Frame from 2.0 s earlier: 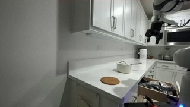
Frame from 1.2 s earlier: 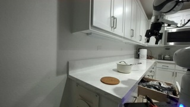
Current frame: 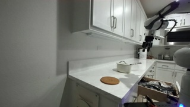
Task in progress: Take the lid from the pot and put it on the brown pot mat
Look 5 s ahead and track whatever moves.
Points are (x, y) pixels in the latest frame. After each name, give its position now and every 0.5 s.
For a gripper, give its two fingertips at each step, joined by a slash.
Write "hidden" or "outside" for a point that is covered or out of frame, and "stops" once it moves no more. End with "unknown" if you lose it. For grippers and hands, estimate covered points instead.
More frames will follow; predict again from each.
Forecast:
gripper: (148, 52)/(144, 52) (139, 53)/(136, 53) (134, 54)/(131, 54) (131, 55)/(128, 56) (128, 57)/(124, 58) (127, 59)/(123, 60) (127, 61)/(123, 61) (126, 61)/(122, 62) (125, 62)/(122, 62) stops

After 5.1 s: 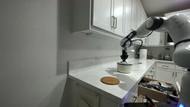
cream pot lid with metal handle: (124, 63) (126, 59) (124, 58) (120, 60) (118, 62) (116, 63) (114, 65) (114, 67) (114, 70) (110, 74) (111, 77)
gripper: (124, 62)/(123, 62) (127, 58)/(126, 58) (125, 57)/(124, 57) (120, 58)/(119, 59) (118, 61)/(117, 61) (116, 62)/(115, 62) (113, 64)/(113, 64) (114, 66)/(114, 66) (113, 67)/(113, 68) (109, 70)/(108, 71) (111, 74)/(111, 75)

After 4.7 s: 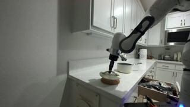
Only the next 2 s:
cream pot lid with metal handle: (110, 76) (112, 78) (111, 80) stops
gripper: (109, 72)/(109, 73) (111, 74)/(110, 75) (111, 76)/(110, 77) (110, 74)/(109, 76) (109, 70)/(107, 73)

